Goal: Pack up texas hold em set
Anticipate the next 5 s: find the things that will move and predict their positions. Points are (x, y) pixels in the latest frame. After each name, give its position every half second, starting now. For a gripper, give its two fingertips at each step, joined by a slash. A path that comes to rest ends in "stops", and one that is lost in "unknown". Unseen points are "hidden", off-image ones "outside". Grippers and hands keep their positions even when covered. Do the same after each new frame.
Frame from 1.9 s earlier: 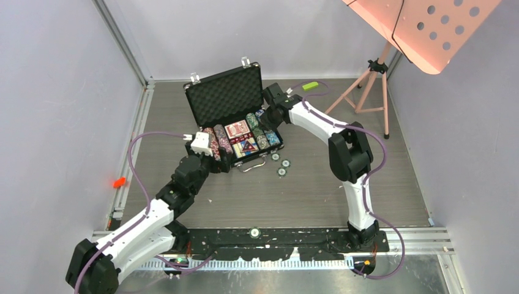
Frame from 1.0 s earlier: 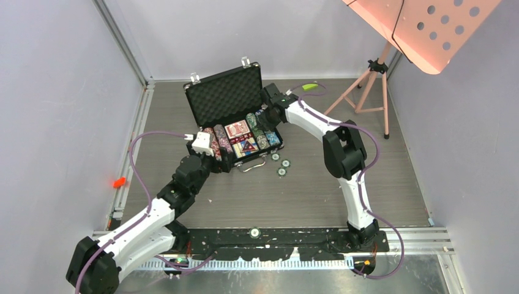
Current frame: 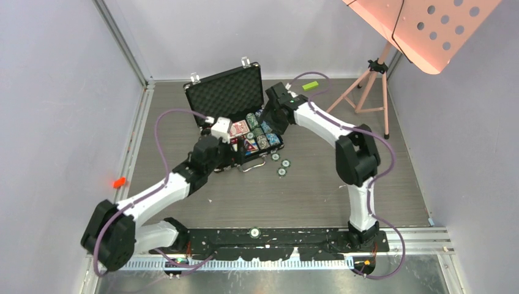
robot's left gripper: (225, 143)/(246, 149) (242, 137)/(258, 145) (243, 135)/(256, 143) (245, 131)/(257, 139) (248, 132)/(257, 139) (250, 132)/(256, 136) (263, 131)/(267, 135) (272, 132)/(274, 139) stops
robot's right gripper: (260, 124)/(273, 131) (293, 124)/(305, 132) (291, 123)/(303, 131) (290, 124)/(302, 132) (289, 125)/(301, 133) (289, 126)/(300, 134) (282, 124)/(289, 128) (282, 143)/(287, 145) (280, 140)/(285, 142) (274, 134)/(278, 136) (274, 137)/(274, 137)

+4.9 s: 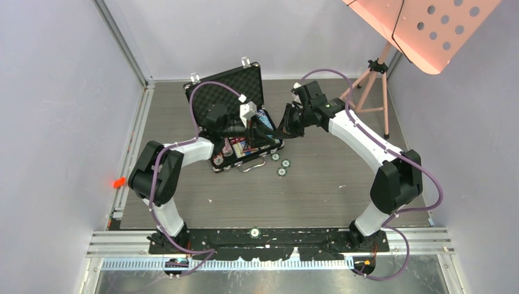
green poker chip: hidden (275, 128) (269, 121) (263, 124) (258, 128) hidden hidden hidden hidden hidden hidden
robot's left gripper: (275, 134)/(276, 142) (256, 127)/(267, 144) (226, 137)/(245, 149) (216, 136)/(237, 146) (214, 135)/(236, 145) (215, 136)/(236, 145) (207, 140)/(229, 141) (222, 154)/(244, 154) (237, 210)/(261, 218) (245, 226)/(265, 233) (250, 230)/(268, 236)
robot's right gripper: (274, 137)/(275, 137) (278, 129)/(278, 129) (264, 124)/(264, 124) (260, 125)/(260, 125) (258, 129)/(259, 129) (257, 123)/(260, 129) (273, 136)/(289, 141) (277, 178)/(293, 174) (290, 164)/(307, 163) (299, 157)/(316, 157) (299, 156)/(316, 157)

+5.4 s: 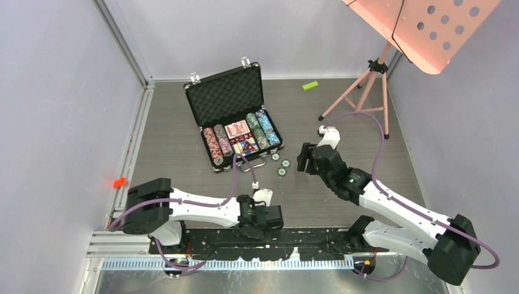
robot's left gripper: (247, 230)/(264, 235) (245, 226)/(263, 230) (241, 229)/(258, 233) (246, 230)/(260, 234) (248, 229)/(258, 232) (249, 222)/(258, 226) (250, 210)/(258, 215) (260, 204)/(267, 211) (263, 202)/(270, 209) stops
robot's right gripper: (299, 158)/(315, 158) (298, 159)/(314, 160) (298, 160)/(313, 160) (298, 159)/(314, 160) (298, 159)/(314, 159) (285, 182)/(296, 180) (277, 187)/(283, 188) (275, 191)/(280, 192) (274, 196)/(279, 197) (270, 200)/(274, 201) (270, 200)/(271, 200)

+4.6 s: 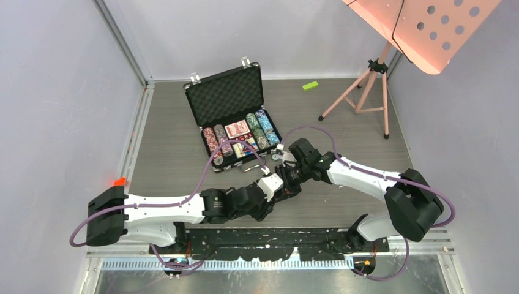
robot's left gripper: (266, 201)/(272, 208) (265, 200)/(272, 208) (264, 200)/(270, 207) (267, 200)/(269, 203) (246, 177)/(265, 189) (206, 157)/(228, 155) (200, 152)/(221, 148) (199, 153)/(220, 149) (200, 153)/(221, 149) (207, 156)/(228, 154) (219, 160)/(239, 160)
robot's right gripper: (270, 200)/(273, 201) (270, 200)/(271, 201) (269, 200)/(270, 200) (269, 201)/(270, 201) (272, 172)/(272, 172) (262, 127)/(263, 128) (259, 126)/(259, 126) (258, 129)/(259, 129) (256, 123)/(260, 129) (262, 130)/(274, 135) (277, 159)/(293, 158)

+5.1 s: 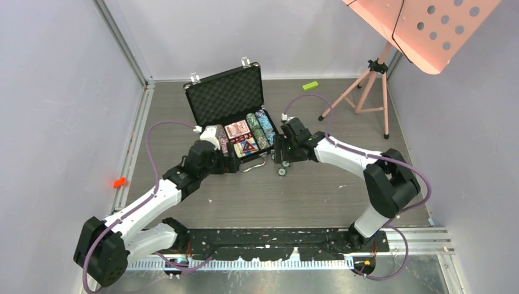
green poker chip: (276, 157) (276, 157) hidden (283, 167) (283, 167) (283, 167) (283, 167) (283, 167) (280, 167) (276, 167) (271, 170)
robot's right gripper: (276, 160)/(291, 158) (271, 155)/(284, 151) (272, 156)/(281, 153) (279, 165)/(288, 163) (278, 162)/(290, 159) (275, 166)/(287, 162) (276, 169)/(288, 165) (277, 169)/(288, 165) (279, 168)/(288, 165) (286, 159)/(293, 157) (273, 166)/(293, 160)

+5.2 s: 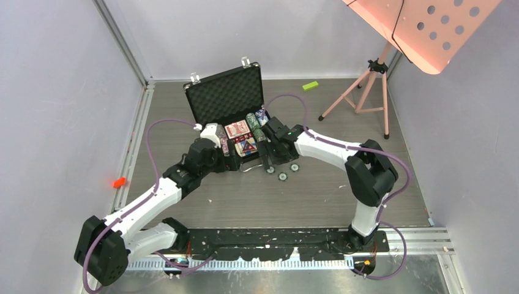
green poker chip: (271, 170) (271, 170) (272, 169) (277, 164) (298, 167) (278, 170) (277, 171) (277, 171) (277, 171) (277, 171) hidden
robot's right gripper: (267, 167)/(286, 161) (265, 171)/(280, 165) (267, 170)/(275, 166) (274, 164)/(282, 161) (294, 167)/(303, 165) (292, 165)/(299, 163) (288, 166)/(305, 163) (290, 167)/(300, 166) (287, 169)/(296, 167) (280, 175)/(289, 174) (278, 177)/(289, 174)

